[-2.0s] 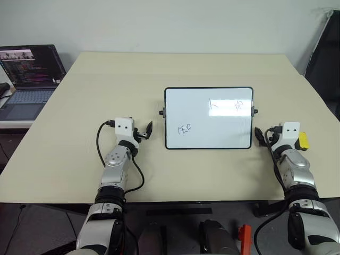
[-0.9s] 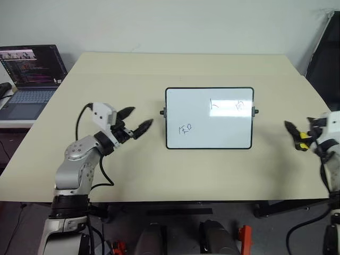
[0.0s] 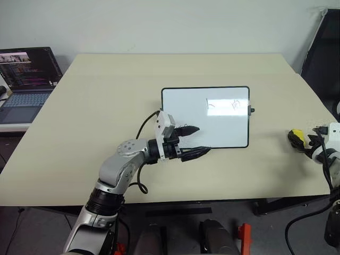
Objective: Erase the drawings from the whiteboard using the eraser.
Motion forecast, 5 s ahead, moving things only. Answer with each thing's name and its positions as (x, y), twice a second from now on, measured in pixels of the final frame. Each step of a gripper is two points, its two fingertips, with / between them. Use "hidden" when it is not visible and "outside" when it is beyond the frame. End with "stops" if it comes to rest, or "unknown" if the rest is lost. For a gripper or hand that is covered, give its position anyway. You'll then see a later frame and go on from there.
yellow and black eraser: (297, 139) (297, 139) (300, 138) (269, 87) (192, 108) (184, 123) (185, 123) (191, 125) (191, 135) (273, 126) (282, 129)
left gripper: (200, 129)/(211, 148) (196, 130)/(208, 149) (196, 131)/(208, 150) (167, 133)/(178, 151) (151, 132)/(164, 149) (152, 132)/(166, 149) (152, 131)/(166, 149) (154, 129)/(166, 147) (154, 129)/(167, 147) (145, 116)/(158, 136) (145, 116)/(157, 137)
right gripper: (288, 134)/(308, 135) (289, 133)/(309, 136) (291, 132)/(305, 134) (257, 82)/(274, 82) (181, 110)/(193, 103) (179, 126)/(184, 117) (182, 126)/(186, 117) (186, 128)/(192, 119) (182, 139)/(190, 130) (257, 130)/(273, 122) (266, 132)/(282, 124)

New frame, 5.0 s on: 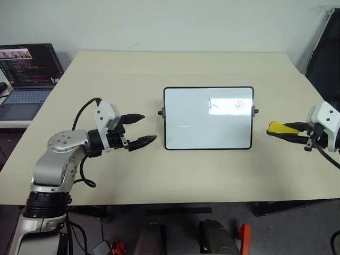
yellow and black eraser: (282, 129) (283, 126) (262, 99) (228, 100) (210, 113) (219, 104) (208, 119) (206, 103) (217, 115) (267, 122) (289, 122)
black-framed whiteboard: (208, 118) (210, 118) (207, 118) (205, 119) (203, 119) (204, 118) (201, 119) (201, 119) (203, 119) (210, 119) (209, 119)
left gripper: (145, 116)/(157, 137) (147, 115)/(159, 136) (149, 113)/(161, 135) (151, 113)/(163, 135) (152, 113)/(164, 136) (154, 114)/(165, 136) (155, 114)/(167, 135) (156, 114)/(167, 135) (154, 114)/(165, 135) (148, 112)/(159, 134) (148, 115)/(160, 137)
right gripper: (266, 132)/(282, 124) (267, 129)/(282, 122) (247, 100)/(263, 94) (217, 100)/(230, 95) (202, 115)/(213, 109) (212, 106)/(223, 100) (199, 121)/(210, 115) (199, 104)/(210, 99) (206, 116)/(219, 111) (252, 123)/(268, 118) (273, 122)/(290, 117)

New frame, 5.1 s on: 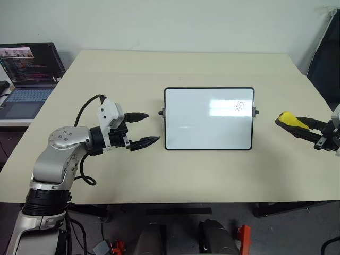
yellow and black eraser: (292, 121) (288, 121) (268, 106) (247, 97) (227, 120) (252, 111) (246, 102) (240, 97) (232, 108) (239, 107) (232, 117)
black-framed whiteboard: (209, 118) (210, 118) (208, 118) (209, 118) (202, 118) stops
left gripper: (149, 115)/(160, 138) (150, 114)/(161, 137) (157, 116)/(168, 138) (165, 118)/(176, 141) (165, 118)/(175, 140) (165, 117)/(175, 140) (165, 116)/(175, 138) stops
right gripper: (276, 121)/(293, 117) (271, 121)/(290, 116) (255, 105)/(272, 102) (237, 95)/(252, 94) (217, 118)/(231, 115) (245, 110)/(258, 108) (239, 101)/(252, 99) (231, 95)/(245, 94) (223, 107)/(237, 105) (230, 106)/(244, 104) (223, 117)/(237, 114)

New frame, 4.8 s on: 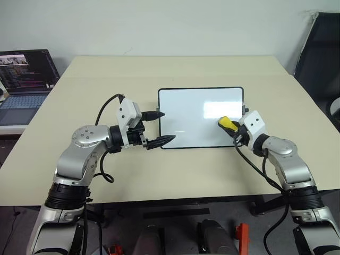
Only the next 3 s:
yellow and black eraser: (228, 124) (239, 107) (234, 124) (241, 110) (247, 120) (269, 131) (295, 139)
left gripper: (165, 114)/(176, 136) (165, 114)/(176, 136) (166, 115)/(177, 137) (168, 114)/(178, 136) (169, 114)/(178, 136) (176, 117)/(185, 140) (185, 121)/(193, 144)
right gripper: (218, 124)/(232, 121) (231, 106)/(245, 104) (225, 124)/(239, 122) (232, 108)/(247, 107) (237, 118)/(252, 117) (259, 128)/(275, 127) (285, 136)/(304, 134)

